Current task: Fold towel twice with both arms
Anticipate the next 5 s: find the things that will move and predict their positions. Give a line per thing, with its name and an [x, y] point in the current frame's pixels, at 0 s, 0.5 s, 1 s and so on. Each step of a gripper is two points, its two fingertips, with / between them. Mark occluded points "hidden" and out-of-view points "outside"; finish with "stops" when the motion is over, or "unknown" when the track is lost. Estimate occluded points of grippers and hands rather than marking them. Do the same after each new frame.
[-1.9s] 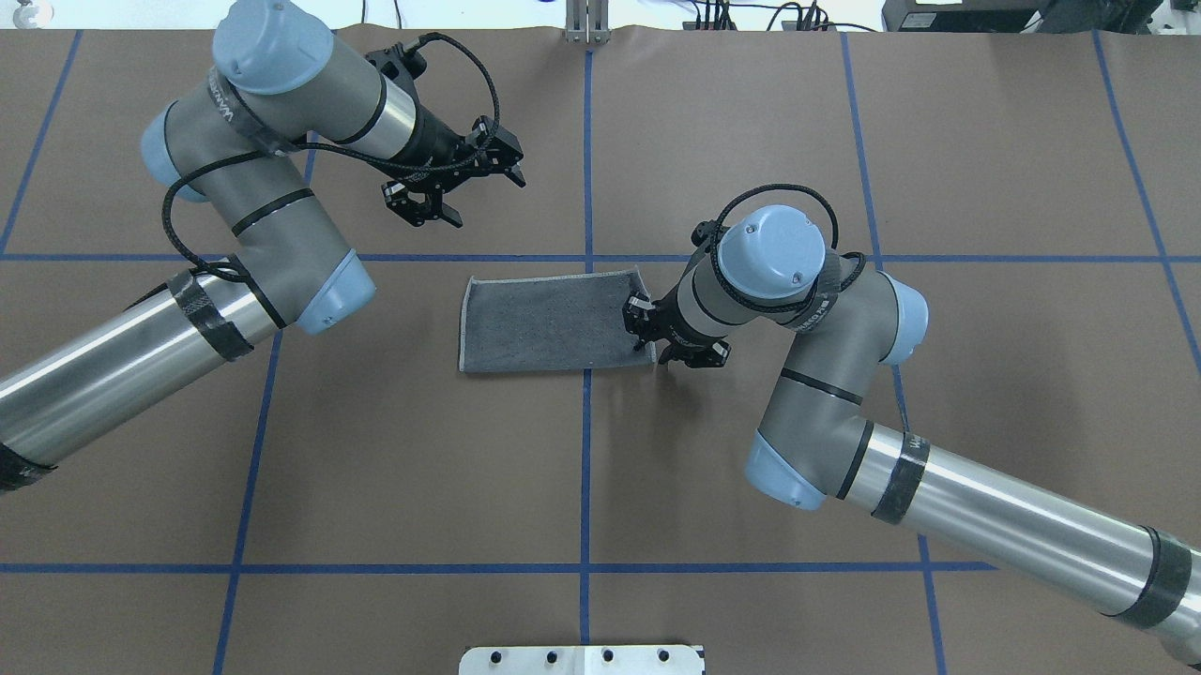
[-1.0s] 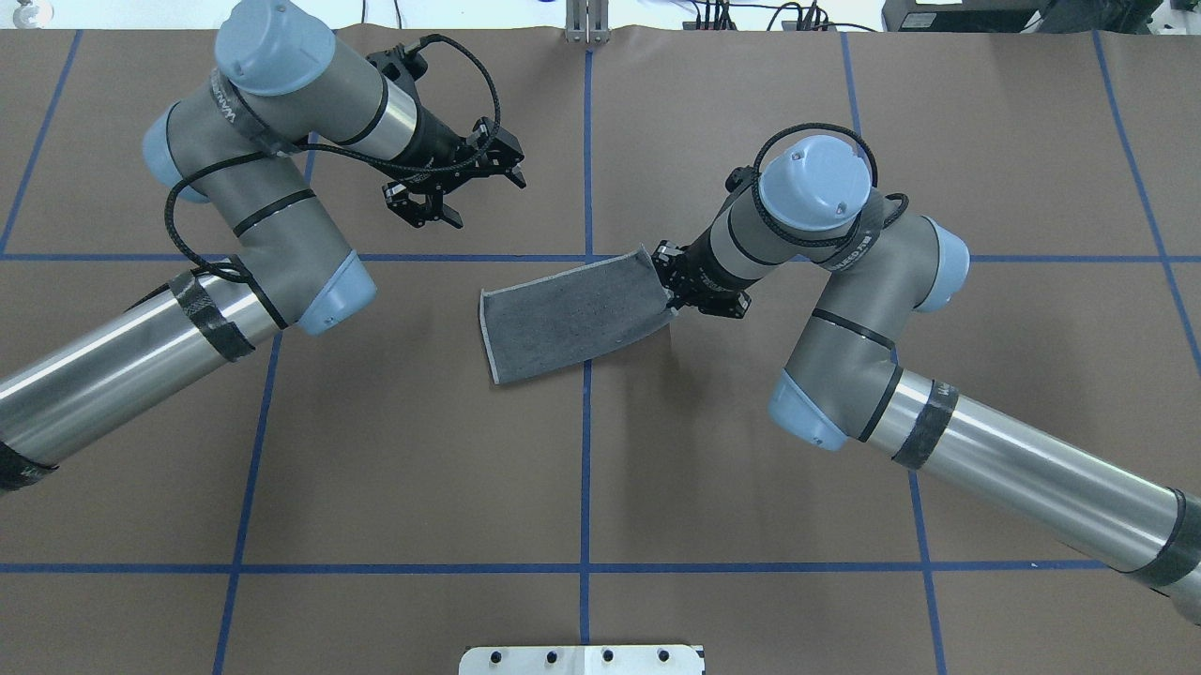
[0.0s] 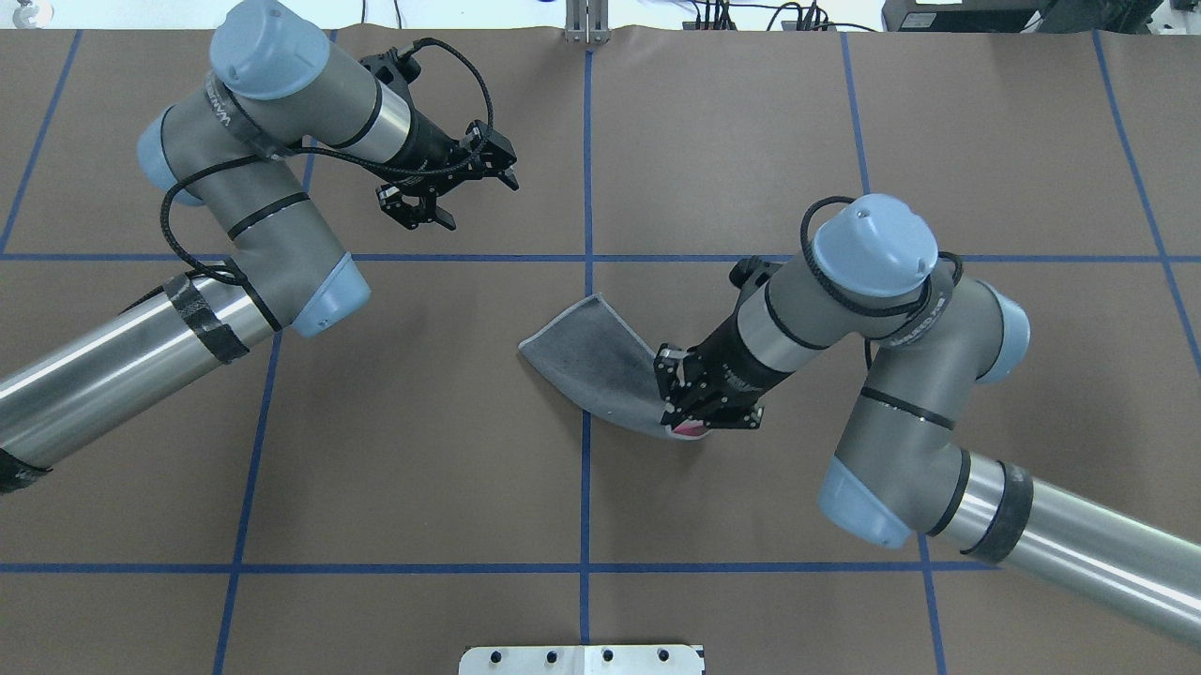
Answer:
grey and pink towel: [612, 369] [591, 428] [585, 446] [584, 448] [584, 448] [584, 448] [584, 448] [584, 448] [584, 448] [585, 446] [580, 412]
robot's left gripper: [456, 223]/[513, 187] [447, 224]/[504, 187] [438, 230]/[495, 194] [430, 304]/[491, 259] [485, 462]/[550, 418] [502, 552]/[569, 515] [514, 557]/[571, 525] [534, 551]/[579, 526] [556, 536]/[565, 531] [579, 502]/[580, 502] [574, 418]/[576, 417]
robot's right gripper: [669, 416]/[669, 416] [584, 484]/[585, 485] [570, 388]/[613, 418] [704, 248]/[765, 292] [820, 200]/[880, 233] [848, 195]/[907, 225] [850, 195]/[909, 224] [851, 195]/[910, 225] [853, 197]/[912, 227] stops

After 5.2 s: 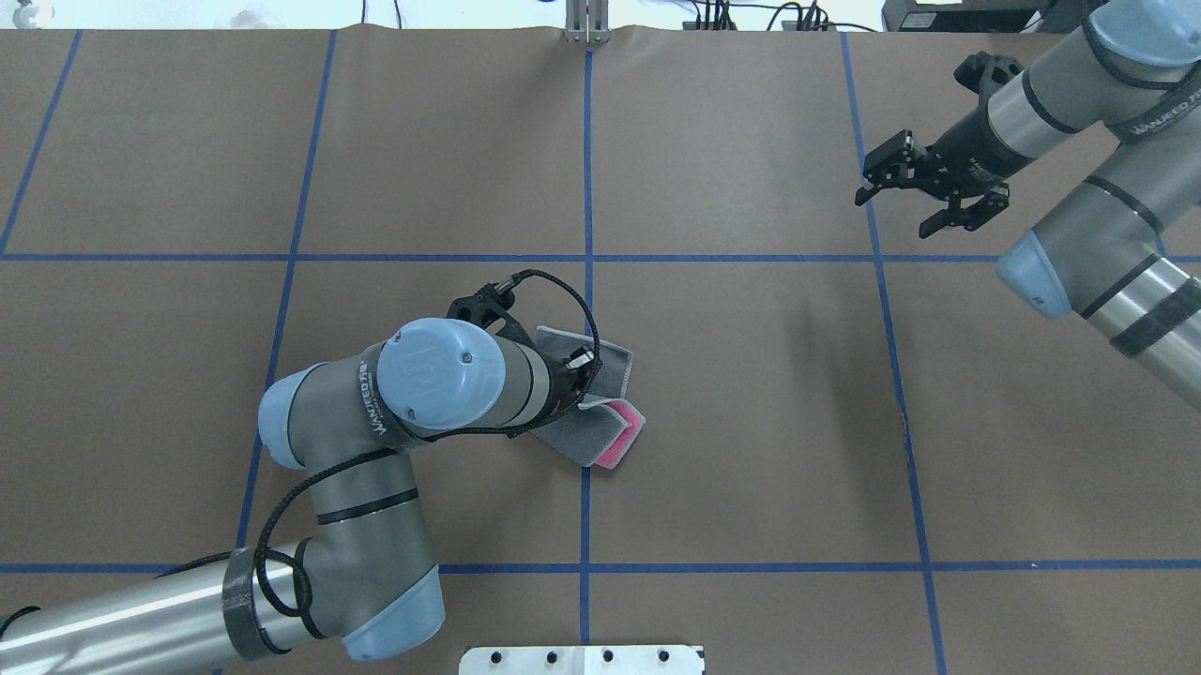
grey and pink towel: [578, 398] [568, 368] [564, 356] [562, 345] [559, 335] stops
robot's left gripper: [574, 394]/[575, 393] [562, 349]/[563, 348] [560, 328]/[561, 327] [548, 311]/[548, 310] [557, 304]/[558, 303] [546, 300]/[564, 280] [532, 287]/[573, 233] [533, 296]/[577, 243] [541, 306]/[585, 256] [558, 297]/[601, 249] [564, 263]/[606, 212]

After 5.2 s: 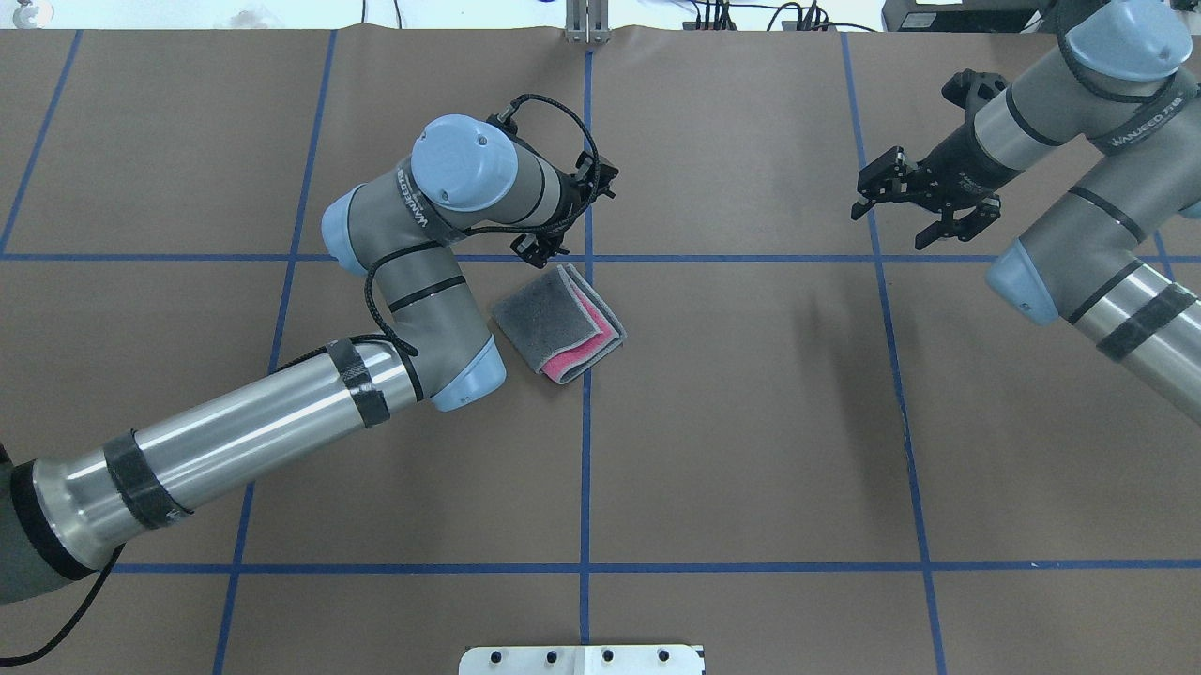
robot's left gripper: [565, 246]/[606, 194] [518, 181]/[566, 128] [316, 161]/[386, 140] [43, 112]/[124, 134] outside outside outside outside outside stops
robot's right gripper: [855, 217]/[914, 244] [849, 195]/[907, 220] [885, 173]/[942, 191] [1042, 133]/[1113, 134] outside outside outside outside outside outside outside

